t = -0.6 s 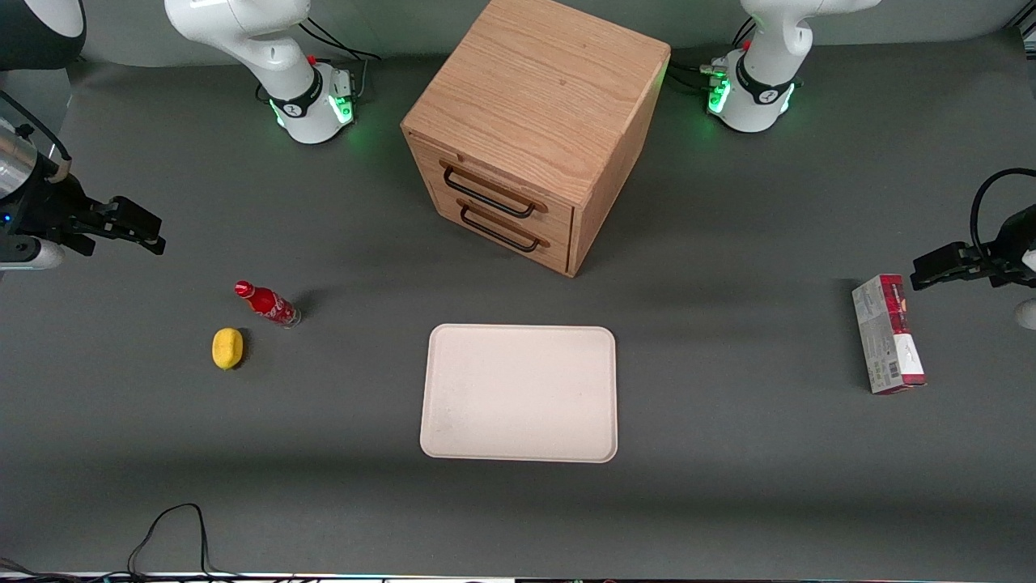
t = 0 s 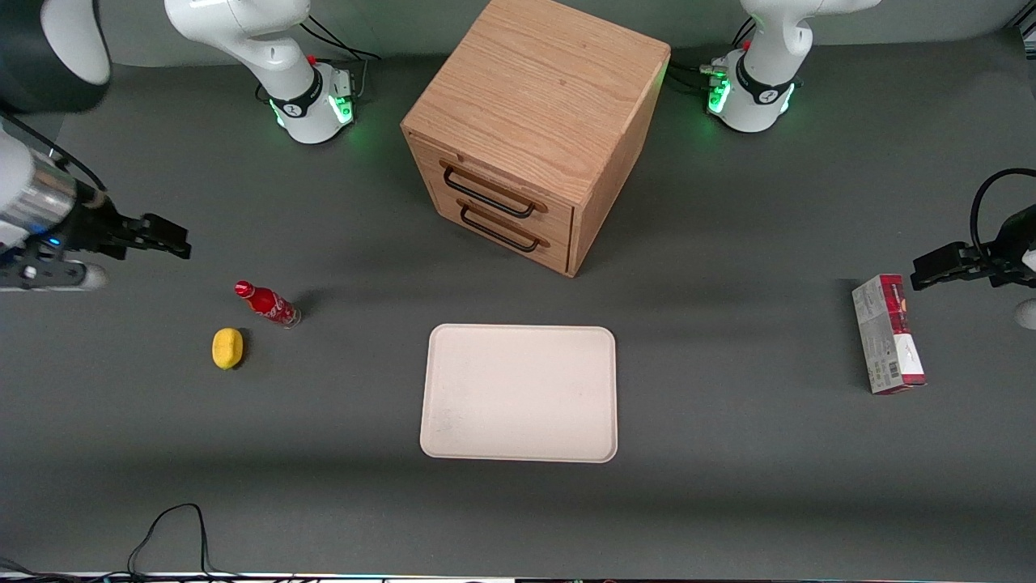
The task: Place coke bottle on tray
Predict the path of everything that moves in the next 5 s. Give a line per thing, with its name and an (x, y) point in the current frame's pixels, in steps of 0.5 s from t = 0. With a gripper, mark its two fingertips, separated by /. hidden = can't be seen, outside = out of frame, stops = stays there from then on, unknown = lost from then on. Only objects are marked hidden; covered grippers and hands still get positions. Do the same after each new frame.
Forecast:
red coke bottle: (270, 304) (270, 304) (270, 304) (263, 303) (256, 302) (269, 309) (397, 362) (434, 409) (440, 416) stops
left gripper: (189, 253)/(186, 233) (224, 277)/(224, 257) (259, 301)/(262, 282) (248, 296)/(251, 274) (237, 291)/(241, 267) (252, 295)/(256, 270) (400, 357)/(407, 334) (440, 411)/(445, 388) (447, 425)/(454, 397) (382, 391)/(387, 362) (262, 324)/(265, 301)

